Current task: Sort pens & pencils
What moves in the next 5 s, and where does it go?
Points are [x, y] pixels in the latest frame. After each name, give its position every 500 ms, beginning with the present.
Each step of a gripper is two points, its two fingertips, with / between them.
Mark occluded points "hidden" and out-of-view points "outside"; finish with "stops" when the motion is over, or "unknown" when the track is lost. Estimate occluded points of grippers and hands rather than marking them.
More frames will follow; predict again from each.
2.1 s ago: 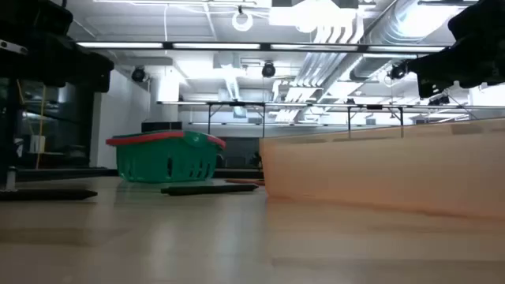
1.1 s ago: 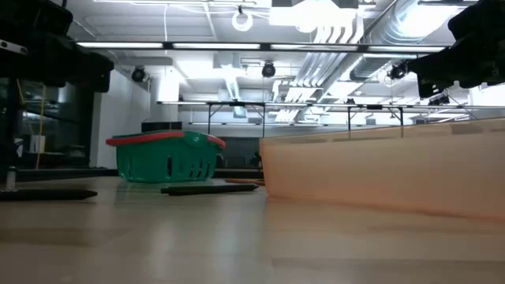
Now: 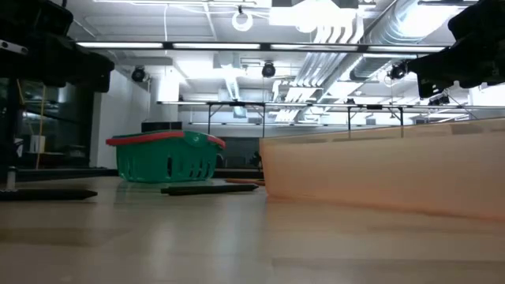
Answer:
robot's left gripper: [111, 66]/[111, 66] [111, 66]/[111, 66] [111, 66]/[111, 66] [111, 66]/[111, 66] [98, 2]/[98, 2] [111, 7]/[111, 7] [126, 23]/[126, 23] [146, 31]/[146, 31] [177, 72]/[175, 65] [212, 73]/[210, 65] [171, 102]/[170, 98]

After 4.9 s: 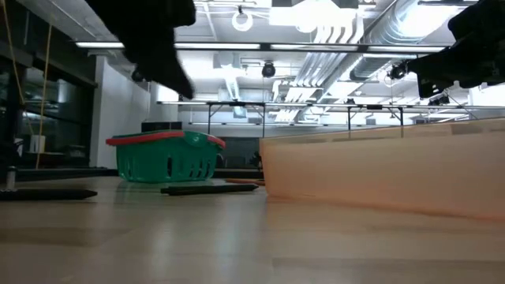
black pen: [41, 195] [41, 195] [41, 195] [41, 195] [42, 195] [43, 195] [44, 151] [91, 133] [137, 114] [178, 103] [174, 117]
robot's left gripper: [190, 99]/[190, 95] [46, 131]/[36, 132] outside outside outside outside [15, 153]/[13, 153] [77, 116]/[76, 117] [148, 92]/[148, 92] [175, 104]/[175, 104] [174, 117]/[175, 117]

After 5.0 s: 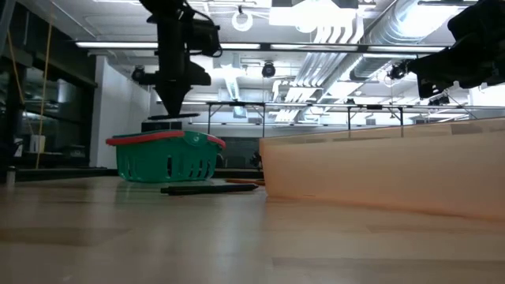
black pen: [209, 189] [209, 189] [209, 189] [209, 189] [209, 189] [209, 189] [209, 189] [209, 189] [209, 189] [204, 186] [195, 180]
robot's left gripper: [174, 117]/[175, 117] [162, 141]/[163, 141] [163, 154]/[164, 154] [161, 161]/[164, 162] [160, 149]/[168, 152] [188, 110]/[193, 111] [208, 113]/[214, 113] [211, 176]/[217, 179] [212, 196]/[217, 199] [212, 203]/[214, 204] [212, 195]/[212, 195]

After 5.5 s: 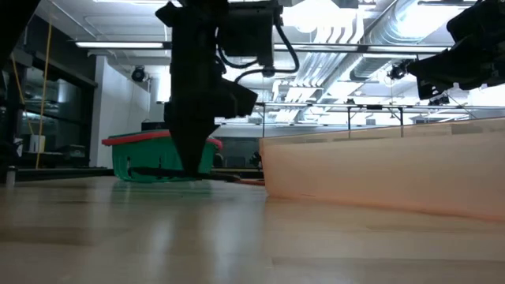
black pen: [185, 174] [185, 129] [184, 106] [163, 129] hidden hidden hidden hidden hidden hidden hidden
robot's left gripper: [191, 177]/[191, 177] [191, 131]/[191, 131] [188, 108]/[188, 108] [167, 133]/[167, 133] [158, 157]/[159, 157] [159, 140]/[165, 142] [196, 67]/[199, 63] [218, 62]/[218, 59] [222, 63]/[223, 61] [229, 40]/[229, 39] [232, 58]/[233, 57]
robot's right gripper: [408, 71]/[408, 71] [408, 72]/[408, 72] [408, 72]/[408, 72] [408, 72]/[408, 72] [408, 72]/[408, 72] [408, 72]/[408, 72] [408, 72]/[408, 72] [394, 35]/[394, 36] [370, 82]/[370, 82] [363, 88]/[363, 88] [345, 92]/[345, 92]

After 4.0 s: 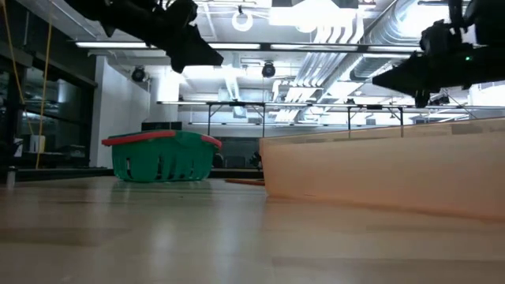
robot's left gripper: [222, 63]/[223, 61] [229, 40]/[229, 39] [232, 58]/[233, 57] [233, 66]/[233, 65] [227, 79]/[227, 79] [219, 87]/[219, 87] [204, 82]/[204, 81] stops
robot's right gripper: [370, 82]/[370, 82] [363, 88]/[363, 88] [345, 92]/[345, 92] [347, 137]/[352, 138] [352, 161]/[359, 160] [354, 171]/[360, 169] [356, 173]/[363, 172] [356, 179]/[363, 178] [361, 181]/[363, 180] [366, 180]/[366, 180] [359, 163]/[359, 163]

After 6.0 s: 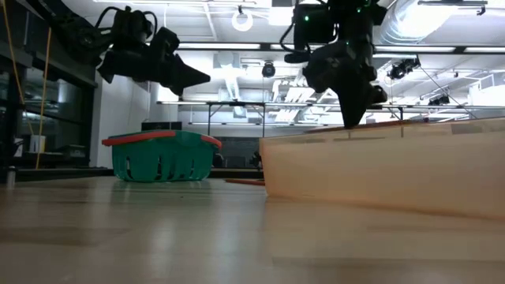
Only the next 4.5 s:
robot's left gripper: [210, 79]/[210, 79] [212, 65]/[212, 65] [212, 66]/[212, 66] [212, 68]/[212, 68] [211, 71]/[211, 71] [211, 71]/[211, 71] [211, 73]/[211, 73] [211, 73]/[211, 73] [210, 77]/[210, 77] [209, 81]/[209, 80]
robot's right gripper: [352, 128]/[352, 128] [370, 121]/[370, 121] [368, 160]/[368, 161] [367, 158]/[372, 163] [343, 130]/[348, 135] [290, 131]/[293, 133] [302, 169]/[300, 169] [299, 172]/[296, 172] [301, 172]/[298, 172] [311, 182]/[308, 182]

